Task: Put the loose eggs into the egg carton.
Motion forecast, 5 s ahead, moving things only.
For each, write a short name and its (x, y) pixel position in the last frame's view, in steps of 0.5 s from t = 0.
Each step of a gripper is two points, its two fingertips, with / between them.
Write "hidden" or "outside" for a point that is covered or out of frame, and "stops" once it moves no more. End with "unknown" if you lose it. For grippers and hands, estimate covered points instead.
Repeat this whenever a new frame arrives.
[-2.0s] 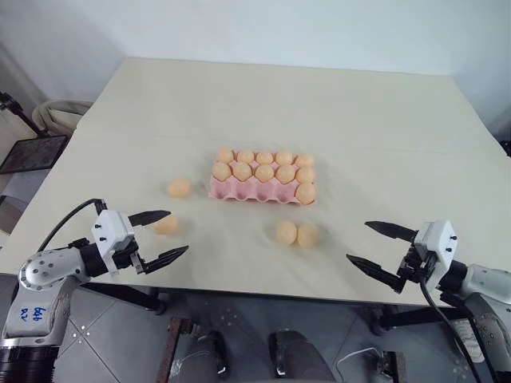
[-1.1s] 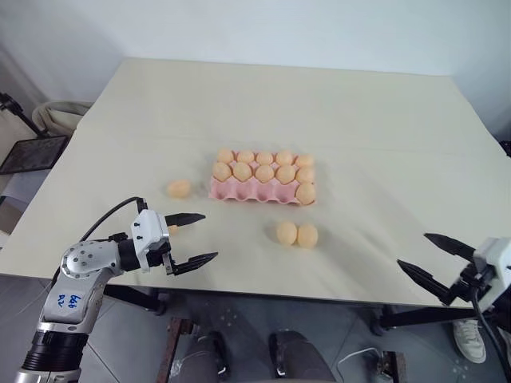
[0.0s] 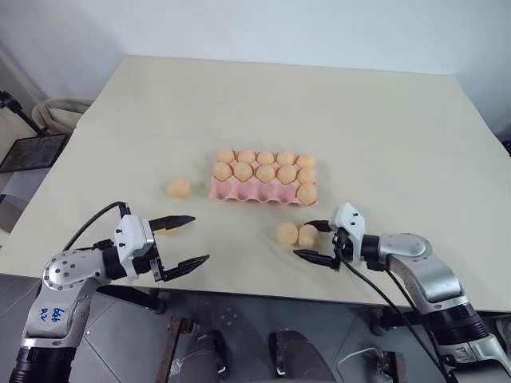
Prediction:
light brown egg: (309, 236) (324, 213) (279, 184) (283, 191) stops
light brown egg: (287, 234) (284, 233) (283, 234) (285, 234) (287, 234) (285, 234) (288, 235) (283, 229) (270, 210) (265, 200) (261, 191)
left gripper: (196, 218)/(210, 255) (187, 215)/(204, 251) (180, 223)/(200, 255) (183, 222)/(202, 255) (188, 218)/(203, 251) (187, 210)/(203, 243) (195, 217)/(208, 256) (195, 217)/(209, 257) (165, 210)/(188, 242) (138, 210)/(168, 236) (111, 231)/(146, 248)
right gripper: (304, 223)/(292, 251) (326, 201)/(309, 223) (282, 173)/(264, 193) (301, 179)/(286, 210) (377, 229)/(360, 261) (362, 219)/(345, 251) (288, 219)/(280, 250) (277, 218)/(271, 239) (291, 208)/(283, 234) (318, 209)/(309, 241) (344, 211)/(334, 248)

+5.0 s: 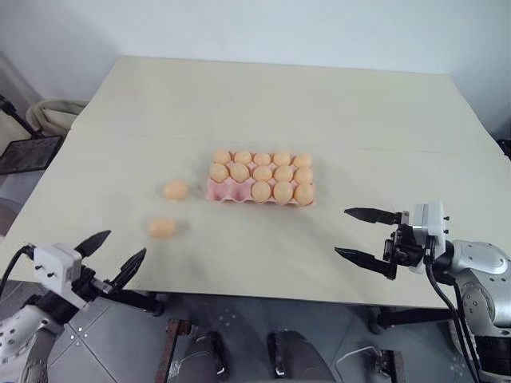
light brown egg: (283, 192) (289, 193) (292, 194) (299, 195) stops
light brown egg: (261, 191) (267, 193) (271, 193) (277, 193) stops
light brown egg: (162, 228) (168, 225) (170, 222) (189, 206) (247, 176) (258, 190) stops
light brown egg: (176, 190) (182, 189) (185, 188) (192, 186) hidden (195, 185) (196, 185) (193, 186) (194, 186) (194, 183) (211, 175)
left gripper: (111, 231)/(146, 248) (126, 231)/(158, 248) (156, 214)/(183, 231) (183, 196)/(203, 211) (241, 169)/(257, 186) (248, 168)/(267, 194) (164, 208)/(178, 243) (165, 201)/(184, 233) (159, 168)/(187, 186) (187, 170)/(208, 183) (207, 167)/(224, 179)
right gripper: (344, 211)/(334, 248) (341, 215)/(332, 255) (334, 211)/(325, 253) (343, 216)/(332, 257) (350, 220)/(335, 259) (349, 220)/(331, 259) (349, 214)/(334, 252) (352, 217)/(338, 255) (354, 217)/(338, 254) (354, 215)/(337, 253) (359, 216)/(340, 252)

